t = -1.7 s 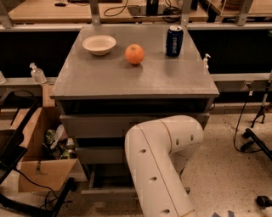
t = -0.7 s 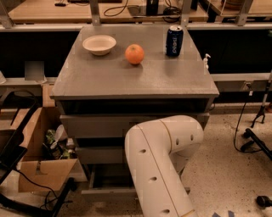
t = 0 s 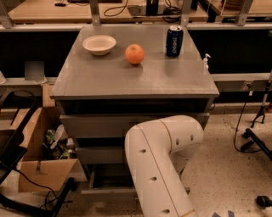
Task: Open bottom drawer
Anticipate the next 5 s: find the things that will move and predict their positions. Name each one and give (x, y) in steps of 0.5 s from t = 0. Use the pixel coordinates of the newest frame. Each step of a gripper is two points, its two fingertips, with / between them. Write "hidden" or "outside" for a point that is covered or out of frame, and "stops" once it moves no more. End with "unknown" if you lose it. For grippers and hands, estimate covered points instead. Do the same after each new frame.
robot gripper: (156, 190)/(162, 189) (156, 190)/(162, 189) (156, 190)/(162, 189) (156, 190)/(162, 189) (159, 190)/(165, 189) (161, 190)/(167, 189) (161, 191)/(167, 190) (162, 193)/(168, 192) (163, 195)/(169, 195) (164, 197)/(170, 196) (163, 195)/(169, 194)

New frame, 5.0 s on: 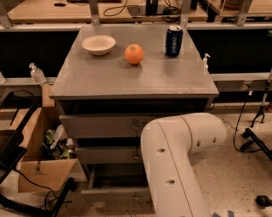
robot gripper: (163, 195)/(169, 194) (158, 186)/(164, 185) (154, 182)/(160, 181) (153, 182)/(159, 181) (155, 183)/(161, 182) (156, 184)/(162, 184) (158, 186)/(164, 185) (160, 188)/(166, 188) (160, 189)/(166, 189) (159, 192)/(165, 191) (159, 197)/(165, 196)

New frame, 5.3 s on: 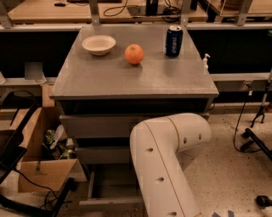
robot gripper: (160, 200)/(166, 200) (160, 203)/(166, 202) (160, 205)/(166, 204) (161, 207)/(167, 206) (162, 207)/(168, 206) (163, 207)/(169, 206) (164, 207)/(170, 206) (164, 207)/(170, 206) stops

